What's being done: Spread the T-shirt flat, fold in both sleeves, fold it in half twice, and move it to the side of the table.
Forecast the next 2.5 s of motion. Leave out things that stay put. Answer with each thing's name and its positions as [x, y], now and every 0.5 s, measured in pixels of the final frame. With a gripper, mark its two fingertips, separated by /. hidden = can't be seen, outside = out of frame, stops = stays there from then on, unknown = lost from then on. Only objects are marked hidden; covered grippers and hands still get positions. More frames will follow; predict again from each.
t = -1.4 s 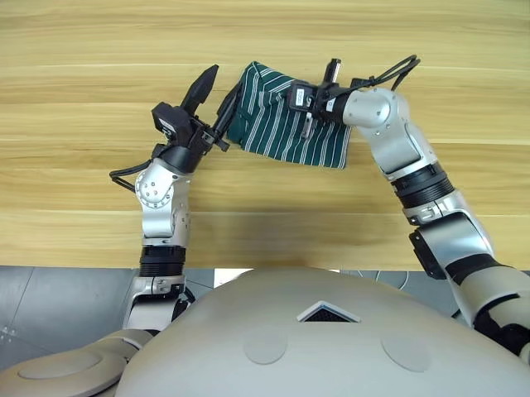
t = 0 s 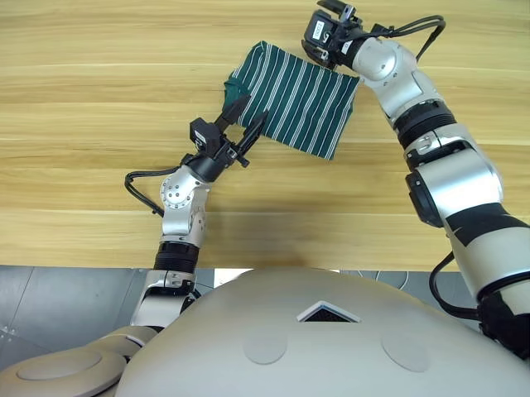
green striped T-shirt: [292, 100] [292, 100] [351, 85] [429, 85] [494, 99] [494, 99]
left gripper: [249, 95]/[267, 111] [239, 91]/[258, 105] [234, 92]/[253, 105] [224, 92]/[244, 103] [196, 80]/[218, 87] [170, 63]/[193, 67]
right gripper: [302, 42]/[317, 3] [276, 90]/[294, 53] [337, 87]/[359, 66] [413, 91]/[440, 86] [444, 61]/[481, 63] [403, 0]/[448, 0]

